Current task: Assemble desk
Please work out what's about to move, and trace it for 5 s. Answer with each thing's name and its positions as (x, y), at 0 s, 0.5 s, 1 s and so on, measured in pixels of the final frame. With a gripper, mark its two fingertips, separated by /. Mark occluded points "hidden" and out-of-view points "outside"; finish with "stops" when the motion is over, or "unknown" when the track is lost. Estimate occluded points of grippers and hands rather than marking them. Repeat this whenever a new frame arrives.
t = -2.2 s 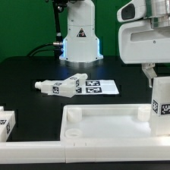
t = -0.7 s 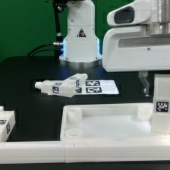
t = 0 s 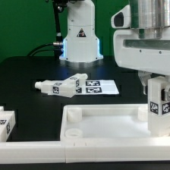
white square tabletop: (114, 125) (114, 125) (114, 125) (114, 125) (114, 125) (114, 125) (114, 124) (114, 123) (111, 123) stops
gripper: (153, 95)/(165, 98) (161, 94)/(165, 99) (151, 91)/outside (147, 93)/outside (153, 94)/outside (156, 92)/outside (162, 91)/outside (166, 91)/(165, 96) (162, 89)/outside (165, 82)/outside (164, 67)/outside

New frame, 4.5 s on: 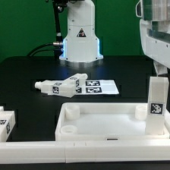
gripper: (165, 82)/outside (164, 67)/outside (147, 52)/outside (139, 54)/outside (115, 67)/(147, 68) (108, 73)/(138, 70) (82, 85)/(104, 79) (85, 89)/(100, 82) (87, 91)/(100, 84) (90, 89)/(104, 82) (74, 88)/(88, 80)

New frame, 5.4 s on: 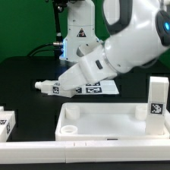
white table leg: (56, 88) (57, 87) (57, 87) (58, 86) (60, 79) (62, 72) (68, 65) (74, 58) (75, 56) (64, 69) (62, 74)
gripper: (67, 85)/(82, 77) (66, 90)/(80, 82) (64, 92)/(78, 84) (68, 89)/(74, 86) (68, 76)/(75, 72) (71, 69)/(78, 65) (69, 50)/(80, 46) (69, 44)/(82, 40) (62, 36)/(77, 32) (53, 46)/(69, 43) (51, 47)/(67, 45)

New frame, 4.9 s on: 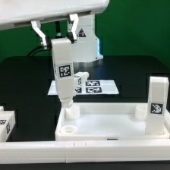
white table leg: (157, 107) (157, 107) (157, 107) (157, 107) (157, 107) (153, 107) (152, 106) (152, 106) (152, 106) (153, 106) (158, 105)
white table leg: (64, 71) (57, 83) (59, 87) (63, 93) (69, 98) (67, 102) (65, 104) (66, 104) (65, 104) (65, 104) (67, 104)
white square tabletop: (111, 123) (111, 123) (111, 123) (111, 123) (111, 123) (108, 123) (107, 122) (107, 122) (107, 122) (108, 122) (111, 122)
gripper: (52, 47)/(68, 44) (47, 58)/(64, 56) (49, 63)/(66, 61) (53, 71)/(69, 69) (61, 74)/(78, 72) (57, 79)/(73, 77) (54, 81)/(73, 80) (49, 83)/(84, 80) (46, 90)/(82, 87) (55, 89)/(72, 88) (64, 90)/(76, 91)

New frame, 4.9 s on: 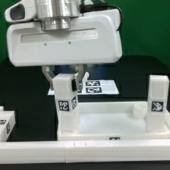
white table leg: (157, 105) (159, 104) (159, 104) (159, 104) (159, 104) (160, 105) (161, 106) (162, 107) stops
white table leg: (66, 104) (70, 106) (72, 106) (73, 107) (71, 107) (71, 107) (72, 108) (74, 108) stops
white square tabletop: (111, 122) (112, 123) (112, 123) (112, 123) (112, 123) (112, 123) (113, 124) stops
gripper: (60, 90)/(74, 90) (70, 90)/(74, 93) (61, 88)/(82, 92) (53, 89)/(86, 89) (54, 90)/(86, 88) (63, 90)/(77, 90) (68, 89)/(69, 94) (64, 88)/(78, 95) (55, 88)/(85, 92) (64, 90)/(97, 91) (64, 90)/(77, 93)

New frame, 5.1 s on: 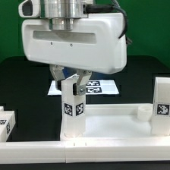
gripper: (65, 90)/(76, 93) (69, 89)/(68, 94) (68, 88)/(80, 94) (62, 88)/(90, 93) (60, 91)/(89, 91) (66, 90)/(79, 92) (73, 87)/(73, 92) (76, 88)/(72, 93) (80, 82)/(72, 92) (96, 67)/(90, 77) (116, 66)/(116, 77)

